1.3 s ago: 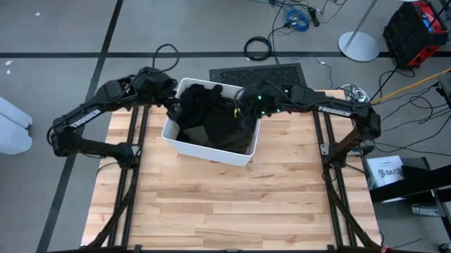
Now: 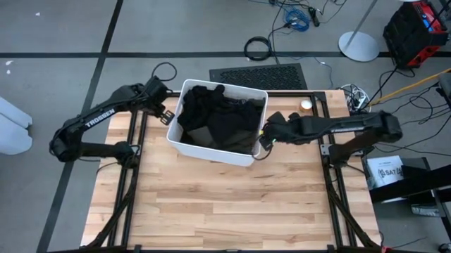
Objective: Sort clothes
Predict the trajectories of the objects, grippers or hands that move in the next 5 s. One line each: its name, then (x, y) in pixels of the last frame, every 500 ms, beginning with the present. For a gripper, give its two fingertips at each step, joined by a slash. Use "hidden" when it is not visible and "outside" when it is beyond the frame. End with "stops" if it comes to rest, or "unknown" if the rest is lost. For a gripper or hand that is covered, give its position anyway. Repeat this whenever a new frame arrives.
white bin of dark clothes: (217, 123) (222, 124) (227, 124) (231, 123) stops
robot's left gripper: (163, 111)/(163, 111) (173, 120)/(173, 120) (181, 129)/(181, 129) (181, 129)/(181, 129) (171, 117)/(171, 118) (170, 111)/(170, 112) (172, 120)/(172, 121) (166, 122)/(166, 123) (158, 121)/(159, 122) (164, 125)/(164, 126) (173, 133)/(173, 134)
robot's right gripper: (272, 129)/(272, 129) (273, 119)/(273, 119) (270, 112)/(270, 112) (273, 111)/(273, 111) (282, 111)/(282, 111) (281, 126)/(281, 126) (276, 144)/(276, 144) (284, 165)/(284, 165) (290, 152)/(290, 152) (289, 162)/(289, 162) (287, 167)/(287, 167)

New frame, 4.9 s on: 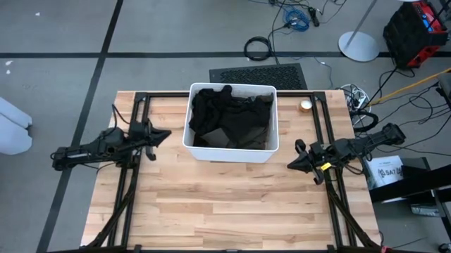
robot's left gripper: (172, 131)/(172, 132) (178, 139)/(178, 140) (180, 146)/(179, 147) stops

